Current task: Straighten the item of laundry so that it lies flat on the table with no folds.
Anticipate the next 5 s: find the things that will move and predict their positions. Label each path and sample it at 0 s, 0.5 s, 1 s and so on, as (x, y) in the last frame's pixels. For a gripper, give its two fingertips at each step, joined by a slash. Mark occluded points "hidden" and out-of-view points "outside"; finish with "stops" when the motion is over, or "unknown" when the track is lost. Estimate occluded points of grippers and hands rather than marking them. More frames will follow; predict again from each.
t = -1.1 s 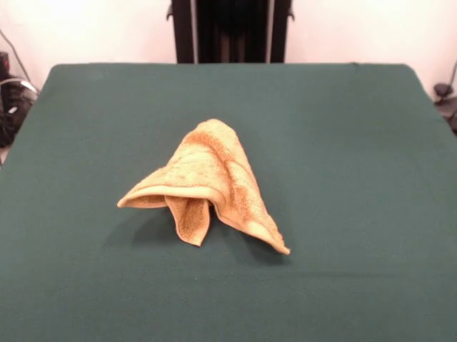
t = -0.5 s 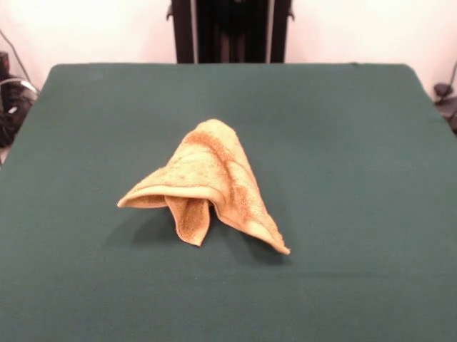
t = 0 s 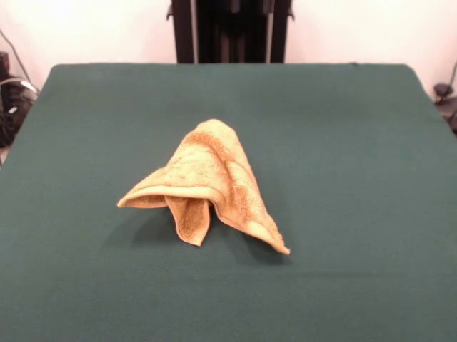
red gripper with black fingers: (235, 11)/(267, 13) (264, 10)/(295, 10) (271, 13)/(301, 12) (276, 17)/(307, 17) (289, 24)/(322, 24) (313, 40)/(347, 41) (337, 51)/(373, 53) (328, 53)/(367, 56) (308, 51)/(349, 54) (285, 51)/(328, 55) (275, 50)/(318, 54)

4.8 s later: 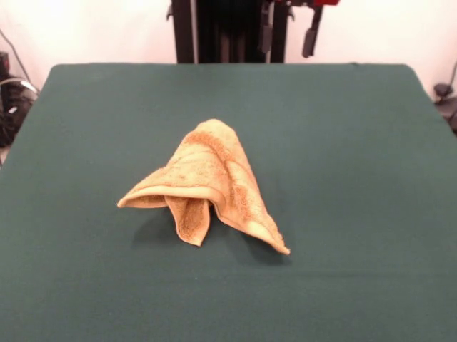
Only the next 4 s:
red gripper with black fingers: (264, 53)/(307, 57) (292, 46)/(334, 50) (304, 81)/(343, 84) (283, 113)/(318, 115) (245, 92)/(278, 94) (240, 78)/(276, 81) (245, 102)/(278, 104) (248, 125)/(280, 126) (249, 125)/(279, 127)

